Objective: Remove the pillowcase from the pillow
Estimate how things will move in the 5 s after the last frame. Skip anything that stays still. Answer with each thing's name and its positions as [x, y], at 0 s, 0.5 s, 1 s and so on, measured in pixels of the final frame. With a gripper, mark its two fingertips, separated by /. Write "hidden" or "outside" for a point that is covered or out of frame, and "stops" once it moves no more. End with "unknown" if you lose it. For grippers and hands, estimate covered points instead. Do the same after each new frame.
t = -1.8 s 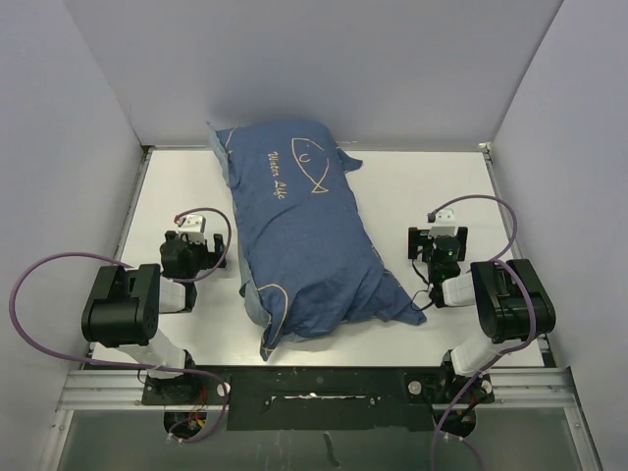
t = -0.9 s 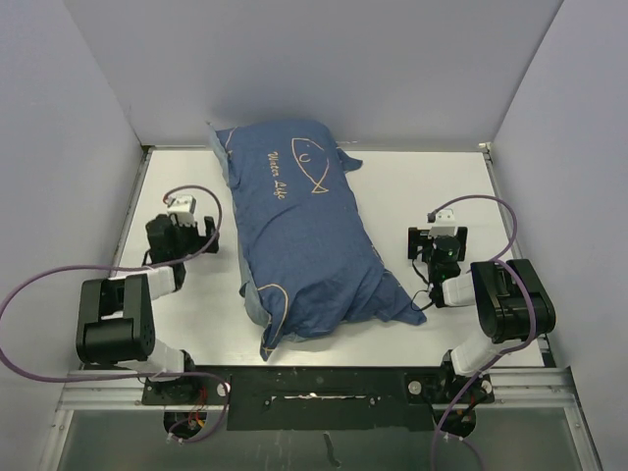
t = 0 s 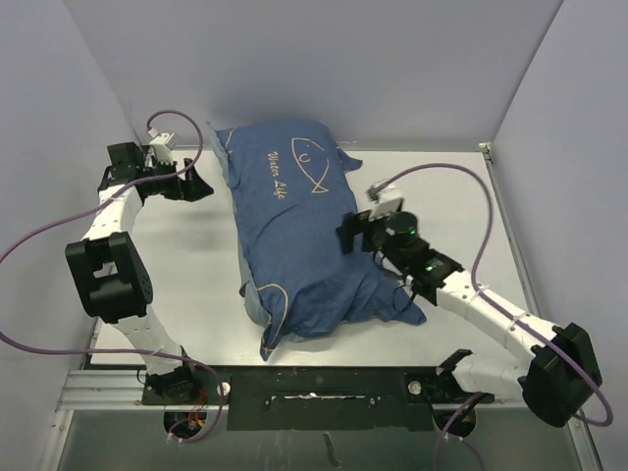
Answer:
blue pillowcase: [302, 237] [306, 237] [298, 236] [286, 225] [279, 212] [278, 208] [277, 208] [277, 208] [277, 208] [279, 207] [274, 208]
robot's left gripper: [192, 186]/[214, 190] [232, 212]/[249, 219] [238, 215]/[257, 223] [226, 184]/[251, 195] [164, 190]/[191, 200] [176, 228]/[200, 244] [158, 229]/[185, 242] [137, 244]/[164, 253] [159, 260]/[183, 269] [178, 251]/[178, 251] [158, 229]/[159, 229]
robot's right gripper: [337, 229]/[370, 218] [341, 245]/[375, 232] [367, 280]/[396, 272] [285, 317]/[306, 299] [234, 265]/[257, 243] [337, 214]/[370, 205] [358, 266]/[392, 258] [345, 277]/[377, 271] [356, 275]/[372, 273] [385, 257]/[386, 257] [402, 241]/[404, 241]

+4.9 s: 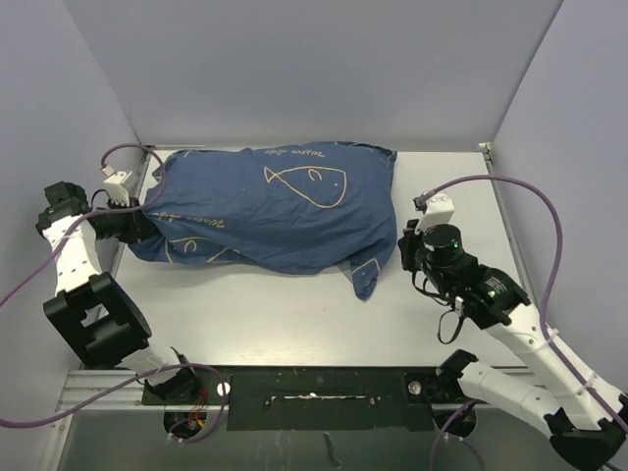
blue pillowcase: [275, 208] [267, 210] [264, 215] [266, 227] [253, 245] [275, 241] [294, 224] [294, 220] [297, 222] [297, 222] [297, 228]
white pillow: hidden hidden hidden hidden hidden [286, 240] [289, 226] [290, 221] [292, 223] [292, 222] [293, 228]
robot's left gripper: [161, 229]/[162, 229] [157, 229]/[157, 230] [156, 230]/[156, 230] [154, 226]/[155, 226] [116, 179]/[117, 180] [155, 152]/[156, 152] [166, 165]/[193, 168] [172, 177]/[198, 184] [200, 222]/[203, 223] [198, 196]/[199, 196] [208, 170]/[212, 172]
robot's right gripper: [400, 241]/[402, 241] [356, 278]/[390, 269] [347, 268]/[360, 265] [372, 250]/[374, 250] [413, 232]/[415, 231] [402, 181]/[404, 180] [399, 183]/[407, 184] [385, 169]/[419, 170] [332, 201]/[365, 192] [346, 211]/[367, 208] [339, 235]/[362, 231]

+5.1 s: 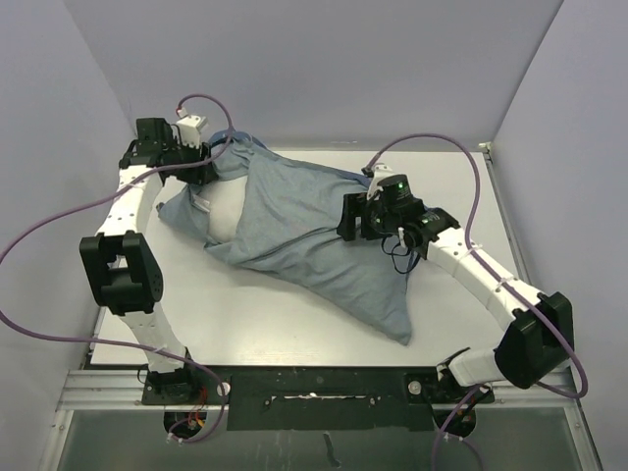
blue pillowcase: [297, 230] [298, 231] [299, 233] [302, 223] [302, 211] [304, 208] [308, 208] [302, 189] [276, 147] [296, 148] [328, 164]
white pillow: [293, 230] [293, 230] [293, 231] [297, 222] [300, 215] [304, 213] [307, 211] [301, 192] [284, 153] [305, 152] [327, 163]
robot's left gripper: [205, 174]/[217, 177] [205, 190]/[209, 192] [185, 183]/[186, 184] [215, 129]/[216, 130] [238, 109]/[238, 110] [251, 107]/[251, 107] [251, 111]/[251, 112] [232, 99]/[232, 99] [192, 63]/[193, 63] [213, 101]/[213, 101] [228, 142]/[229, 142]
robot's right gripper: [338, 231]/[364, 227] [324, 221]/[353, 213] [326, 220]/[354, 210] [255, 206]/[279, 178] [245, 202]/[263, 163] [249, 193]/[254, 147] [254, 207]/[251, 168] [251, 166]/[252, 163] [277, 114]/[280, 111] [329, 132]/[332, 130] [358, 140]/[361, 139]

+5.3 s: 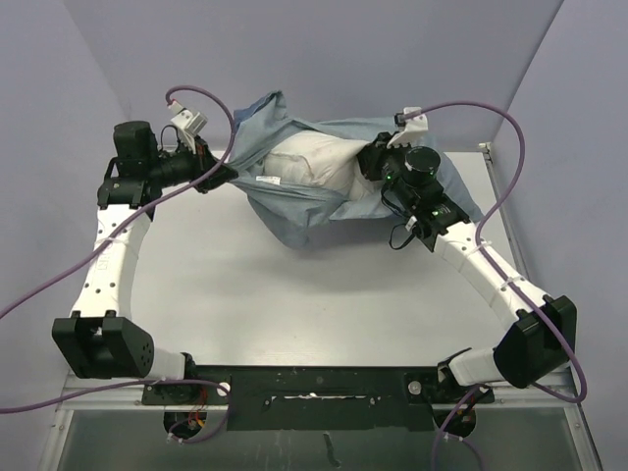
blue pillowcase: [339, 174] [346, 183] [335, 179] [322, 196] [335, 224] [331, 248] [341, 242] [358, 245] [359, 253] [349, 255] [327, 214]
white pillow: [334, 171] [338, 178] [323, 178] [303, 189] [296, 210] [287, 200] [309, 180] [323, 174] [319, 188] [315, 185] [309, 134]
robot's left gripper: [235, 172]/[236, 172] [239, 190]/[239, 190] [217, 146]/[218, 146] [202, 87]/[203, 87] [221, 121]/[221, 121] [202, 100]/[226, 96] [199, 136]/[217, 138] [241, 135]/[254, 141] [252, 143]/[268, 144] [260, 132]/[260, 132] [249, 59]/[250, 60]
robot's right gripper: [360, 145]/[363, 145] [370, 144]/[373, 144] [348, 155]/[350, 155] [313, 194]/[314, 191] [314, 238]/[315, 235] [279, 153]/[281, 151] [322, 119]/[325, 118] [304, 134]/[307, 133] [286, 151]/[289, 150] [297, 155]/[315, 147] [355, 239]/[362, 233]

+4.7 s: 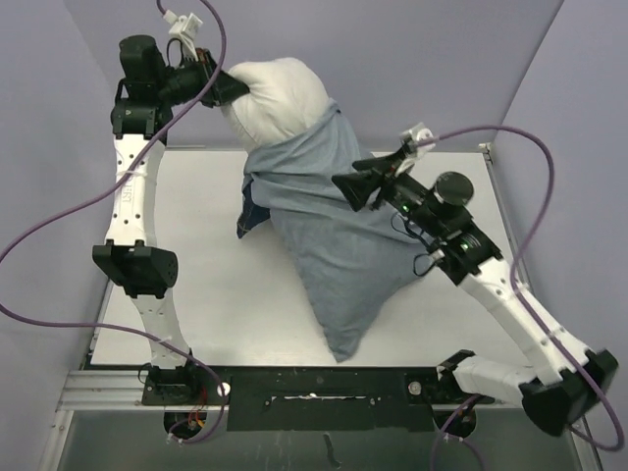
blue pillowcase: [329, 224] [326, 208] [335, 179] [309, 181] [294, 182] [293, 180] [291, 188] [279, 192] [256, 197] [283, 183] [277, 193]
white pillow: [302, 149] [314, 125] [355, 113] [332, 140] [317, 155] [314, 155] [298, 151] [270, 132] [269, 130] [302, 128] [266, 142]
robot's left gripper: [248, 86]/[249, 86] [281, 75]/[281, 76] [328, 106]/[328, 109] [277, 139]/[278, 141] [270, 151]/[271, 153] [265, 153]/[265, 155] [252, 141]/[254, 146] [207, 83]/[237, 121] [193, 59]/[233, 99] [198, 71]/[236, 110] [231, 98]/[254, 155]
robot's right gripper: [333, 175]/[351, 163] [353, 275]/[361, 271] [305, 237]/[321, 231] [310, 237]/[328, 227] [368, 179]/[390, 147] [365, 165]/[379, 138] [329, 161]/[332, 146] [307, 121]/[309, 118] [322, 117]/[326, 115] [366, 116]/[370, 115] [284, 135]/[287, 133]

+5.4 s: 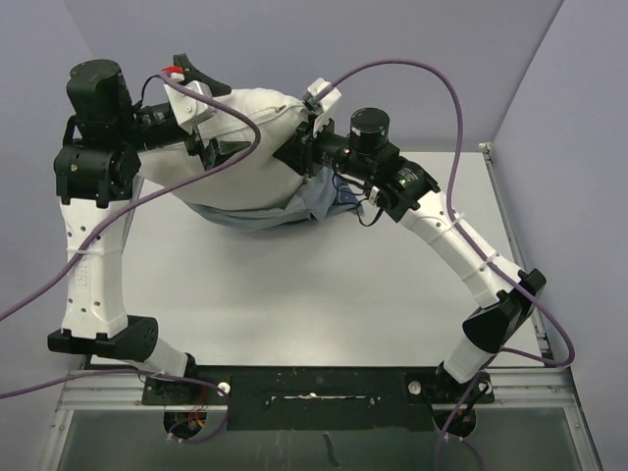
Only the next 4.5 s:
blue pillowcase: [272, 201] [273, 204] [269, 200] [258, 216] [255, 228] [264, 232] [277, 238] [267, 223] [245, 214] [272, 241]
white pillow: [235, 154] [232, 167] [233, 161] [230, 161] [229, 163] [232, 163] [230, 152] [214, 131] [202, 126] [209, 139]
robot's left gripper: [232, 91]/[251, 141] [248, 143]/[252, 161] [244, 135]/[245, 139] [239, 100]/[240, 104] [240, 100]/[242, 104] [236, 102]/[238, 106] [213, 79]/[216, 83] [188, 35]/[191, 39] stops
robot's right gripper: [273, 151]/[276, 148] [268, 166]/[270, 163] [337, 162]/[357, 145] [318, 236]/[335, 207] [307, 236]/[321, 215] [329, 217]/[331, 216] [354, 230]/[356, 229] [357, 238]/[384, 231] [329, 252]/[352, 230] [335, 242]/[355, 217]

